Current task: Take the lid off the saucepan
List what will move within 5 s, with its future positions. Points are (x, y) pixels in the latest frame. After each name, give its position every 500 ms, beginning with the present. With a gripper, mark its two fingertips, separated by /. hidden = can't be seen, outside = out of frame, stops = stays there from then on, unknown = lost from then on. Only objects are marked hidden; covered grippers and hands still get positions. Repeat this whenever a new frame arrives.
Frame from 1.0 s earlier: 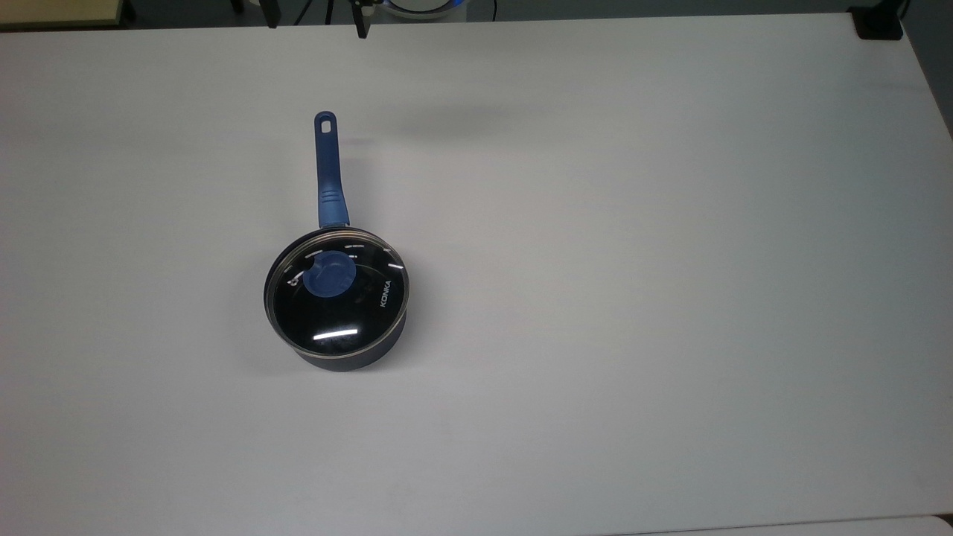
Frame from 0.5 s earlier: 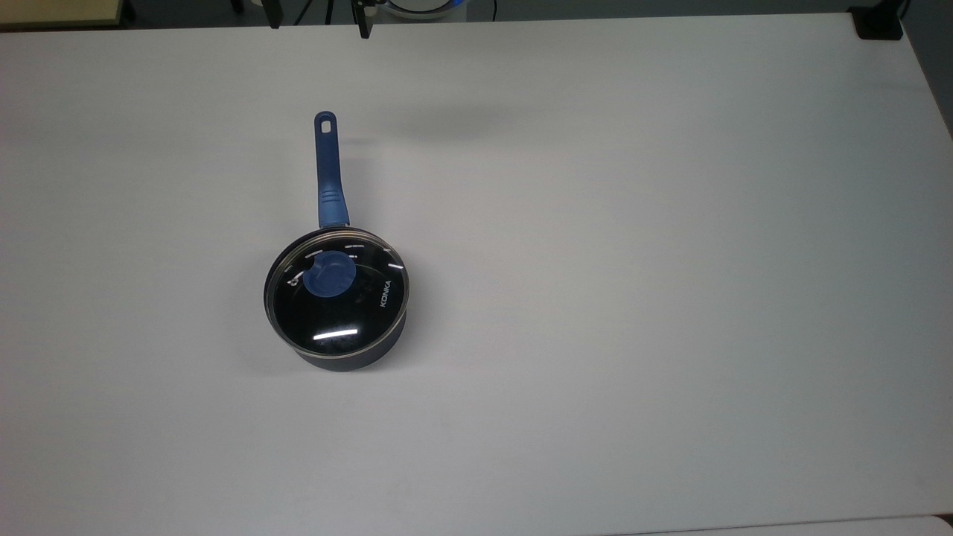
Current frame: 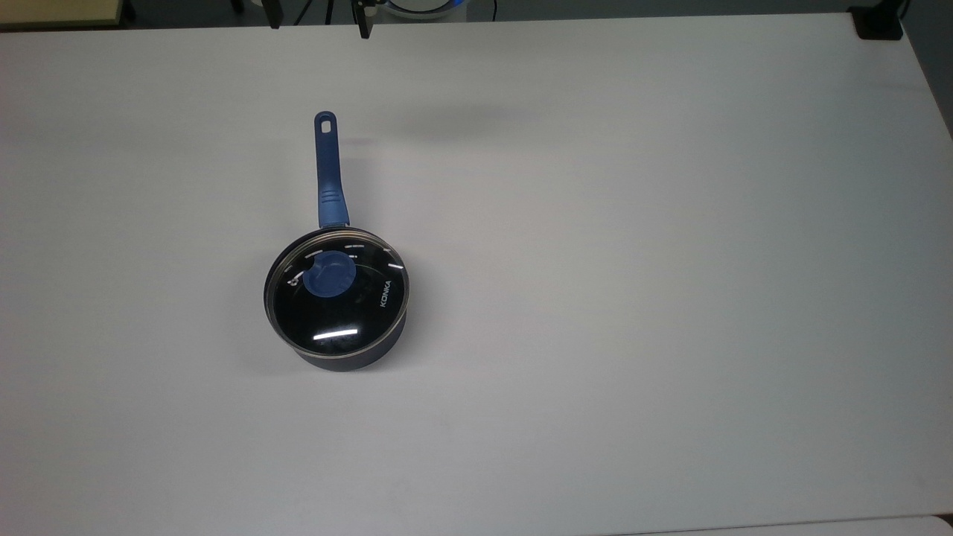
glass lid with blue knob: (335, 290) (335, 290) (335, 290) (335, 290) (335, 290) (335, 290) (339, 293) (320, 273) (261, 213) (201, 157) (209, 159)
gripper: (279, 23)/(361, 31) (280, 31)/(362, 36) (236, 76)/(318, 79) (226, 175)/(301, 192) (283, 240)/(346, 268) (289, 256)/(350, 287) (317, 272)/(356, 294) (312, 272)/(349, 292) (226, 191)/(270, 206) (159, 129)/(202, 139) (175, 146)/(214, 151)

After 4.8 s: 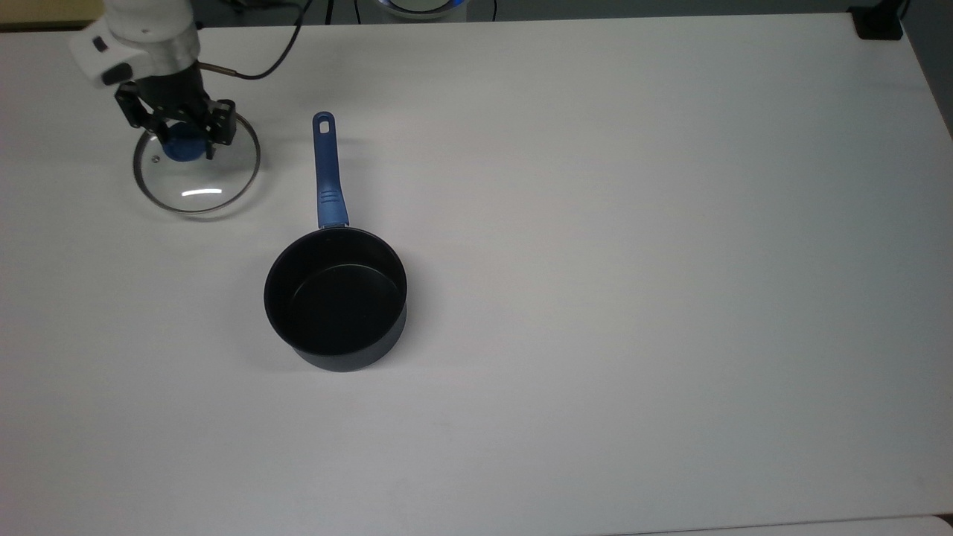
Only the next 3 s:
glass lid with blue knob: (197, 159) (229, 158) (319, 167) (310, 160) (304, 159) stops
gripper: (171, 146)/(210, 154) (201, 147)/(240, 150) (297, 153)/(335, 153) (288, 147)/(324, 145) (256, 132)/(319, 132) (199, 75)/(273, 97) (241, 1)/(319, 27)

